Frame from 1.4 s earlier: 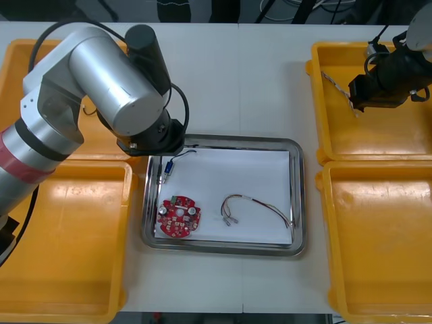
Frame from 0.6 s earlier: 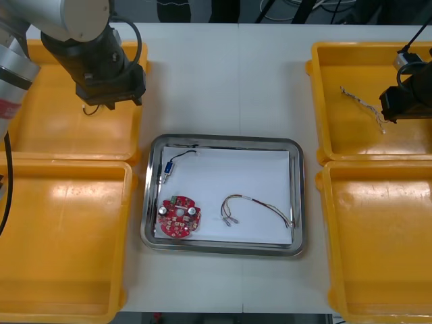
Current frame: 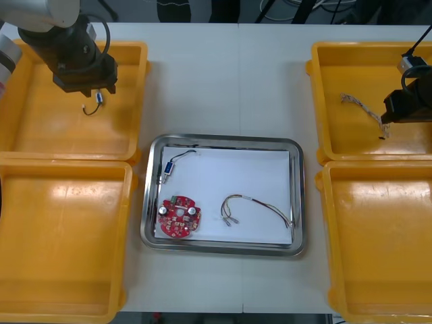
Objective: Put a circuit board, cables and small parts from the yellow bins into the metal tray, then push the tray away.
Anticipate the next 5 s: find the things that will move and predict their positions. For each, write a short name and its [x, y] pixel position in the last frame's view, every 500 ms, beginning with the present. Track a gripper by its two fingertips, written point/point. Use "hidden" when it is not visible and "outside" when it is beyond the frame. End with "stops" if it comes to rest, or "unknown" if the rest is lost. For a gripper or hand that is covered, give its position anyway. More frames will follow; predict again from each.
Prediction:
grey twisted cable: [368, 113] [368, 113] [368, 113] [368, 113] [368, 113] [368, 113] [369, 108] [371, 100] [372, 91] [371, 84] [340, 91]
small blue solenoid with wire: [95, 103] [95, 103] [95, 103] [95, 103] [95, 103] [96, 103] [93, 97] [87, 89] [81, 82] [83, 76] [92, 75]
robot's left gripper: [114, 93]/[93, 96] [107, 93]/[87, 98] [108, 95]/[89, 100] [114, 95]/[95, 99] [114, 97]/[96, 101] [108, 100]/[102, 101] [109, 103]/[102, 104] [98, 88]/[90, 88] [91, 78]/[83, 78] [97, 74]/[88, 74] [107, 72]/[98, 72]
robot's right gripper: [383, 122]/[397, 122] [382, 123]/[402, 122] [379, 107]/[399, 102] [370, 105]/[387, 98] [358, 115]/[374, 108] [357, 115]/[374, 108] [364, 111]/[365, 111] [361, 107]/[361, 107] [366, 91]/[366, 91] [374, 87]/[374, 86] [340, 79]/[340, 79]

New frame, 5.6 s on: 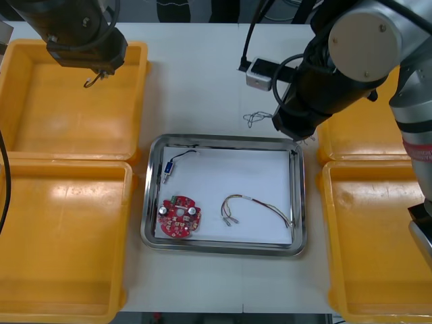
grey twisted cable: [283, 127] [268, 163] [254, 167] [259, 166] stops
small blue solenoid with wire: [99, 76] [99, 76] [99, 76] [99, 76] [99, 76] [99, 76] [100, 77] [106, 79] [120, 89] [154, 124] [175, 158]
robot's left gripper: [111, 73]/[103, 72] [111, 73]/[103, 73] [112, 73]/[103, 73] [112, 73]/[104, 73] [112, 74]/[103, 74] [112, 74]/[104, 74] [113, 74]/[105, 74] [116, 75]/[108, 74] [133, 85]/[125, 85] [171, 126]/[164, 124] [188, 159]/[181, 156]
robot's right gripper: [282, 123]/[283, 122] [270, 157]/[270, 156] [254, 164]/[254, 163] [256, 174]/[257, 165] [256, 179]/[259, 159] [269, 182]/[272, 160] [275, 144]/[286, 123] [327, 102]/[348, 87] [403, 97]/[429, 91] outside outside

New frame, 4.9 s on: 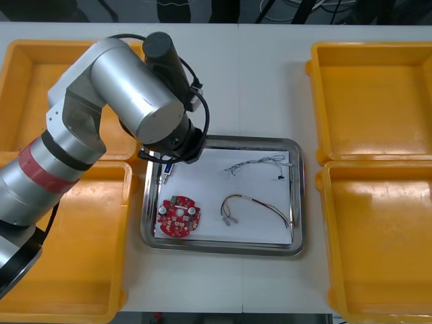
small blue solenoid with wire: [174, 155] [180, 172] [182, 176] stops
robot's left gripper: [187, 154]/[181, 151] [192, 171]/[186, 168] [197, 175]/[184, 171] [200, 176]/[181, 169] [172, 157]/[150, 152] [128, 129]/[103, 126] [85, 115]/[58, 112] [41, 131]/[13, 133] [14, 144]/outside [18, 169]/outside [22, 173]/outside
robot's right gripper: outside outside outside outside outside [431, 172]/outside [374, 200]/[393, 184] [308, 212]/[319, 189] [264, 240]/[271, 214] [231, 251]/[238, 225] [227, 264]/[232, 240]

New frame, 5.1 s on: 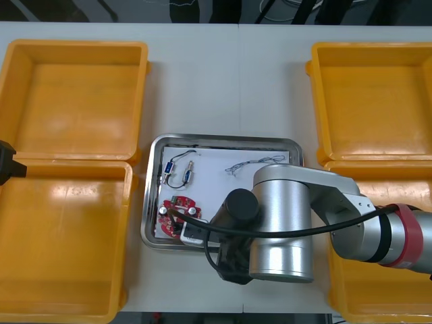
grey twisted cable: [260, 164] [260, 164] [260, 164] [260, 165] [262, 167] [265, 167] [262, 160] [261, 148] [263, 126] [264, 112] [261, 99]
small blue solenoid with wire: [184, 176] [184, 176] [184, 176] [184, 176] [185, 176] [187, 173] [185, 170] [186, 162] [190, 140] [192, 124] [191, 111]
small blue solenoid with wire: [173, 165] [173, 165] [173, 165] [173, 165] [175, 164] [178, 162] [175, 159] [176, 151] [180, 130] [183, 114] [182, 101]
red circuit board: [179, 217] [179, 217] [179, 217] [179, 217] [180, 216] [181, 213] [180, 209] [182, 201] [186, 177] [188, 159] [186, 144]
multicoloured cable with connectors: hidden hidden [254, 209] [254, 209] [255, 211] [256, 210] [255, 203] [257, 192] [258, 167] [259, 151] [257, 136]
metal tray with white liner: [223, 195] [223, 195] [223, 195] [223, 196] [225, 196] [226, 195] [225, 189] [227, 178] [229, 155] [231, 138] [229, 124]
robot's right gripper: [226, 264]/[231, 240] [222, 268]/[225, 244] [221, 268]/[225, 244] [220, 267]/[224, 244] [221, 258]/[222, 250] [221, 254]/[222, 246] [223, 247]/[224, 240] [227, 235]/[227, 228] [231, 208]/[231, 202] [232, 190]/[232, 184] [230, 172]/[230, 166]

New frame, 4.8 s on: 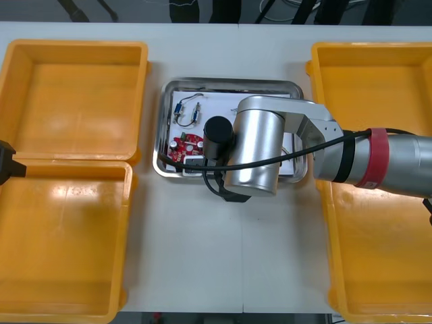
grey twisted cable: [263, 105] [259, 90] [256, 78] [255, 66] [259, 57] stops
small blue solenoid with wire: [192, 116] [189, 104] [187, 93] [187, 82] [192, 70] [192, 65] stops
small blue solenoid with wire: [183, 106] [181, 94] [179, 84] [178, 74] [183, 61] [184, 56] stops
red circuit board: [187, 150] [186, 136] [186, 125] [188, 114] [191, 101] [190, 95] stops
multicoloured cable with connectors: [258, 142] [256, 127] [255, 114] [255, 101] [257, 90] [255, 87] stops
metal tray with white liner: [230, 130] [228, 115] [227, 103] [227, 90] [230, 79] [229, 74] stops
robot's right gripper: [230, 180]/[230, 175] [228, 165]/[228, 160] [227, 150]/[226, 145] [230, 137]/[229, 132] [231, 124]/[231, 120] [229, 118]/[229, 113] [229, 126]/[229, 106] [236, 133]/[235, 112] [240, 148]/[243, 126] [262, 154]/[273, 132] [325, 165]/[345, 149]

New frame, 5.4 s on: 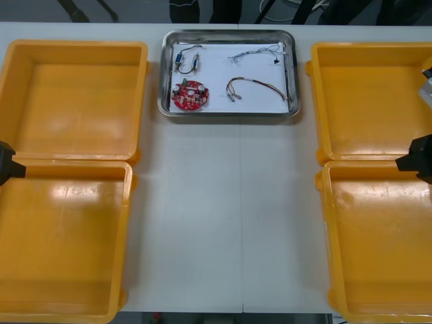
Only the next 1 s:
robot's right gripper: [399, 165]/[426, 158] outside outside

